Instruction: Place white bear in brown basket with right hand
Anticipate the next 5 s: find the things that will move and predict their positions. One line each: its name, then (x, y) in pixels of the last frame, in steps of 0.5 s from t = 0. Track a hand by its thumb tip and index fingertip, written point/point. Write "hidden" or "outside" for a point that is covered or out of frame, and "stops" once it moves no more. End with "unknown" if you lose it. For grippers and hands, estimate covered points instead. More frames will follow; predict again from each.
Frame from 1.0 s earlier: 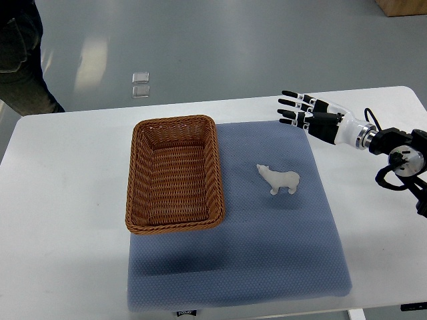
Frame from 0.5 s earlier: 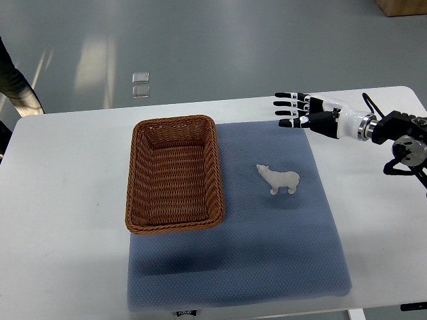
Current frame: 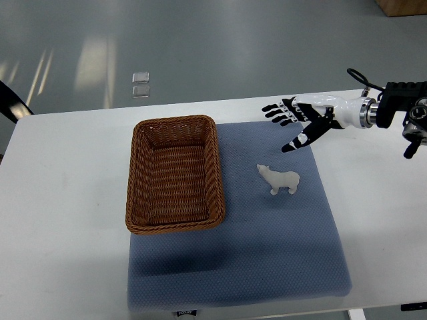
white toy bear: (279, 179) (279, 179) (279, 179) (279, 179) (278, 180) (276, 179) (263, 161) (193, 149) (192, 155) (193, 175) (193, 175)
white and black robot hand: (282, 150)/(272, 121) (285, 177)/(262, 141) (282, 193)/(259, 159) (279, 196)/(258, 165) (277, 190)/(268, 172) (274, 186)/(269, 172) (262, 168)/(256, 153) (196, 157)/(187, 141) (193, 161)/(187, 147) (193, 159)/(185, 146) (172, 140)/(163, 112)

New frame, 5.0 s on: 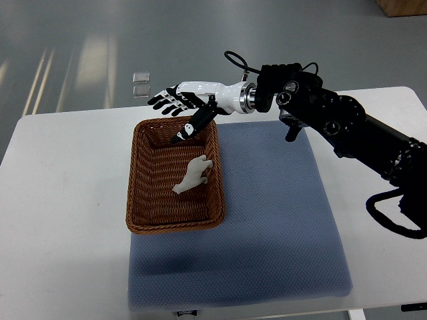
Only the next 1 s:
white and black robot hand: (171, 141)/(162, 113) (227, 96)/(224, 87) (274, 107)/(263, 100)

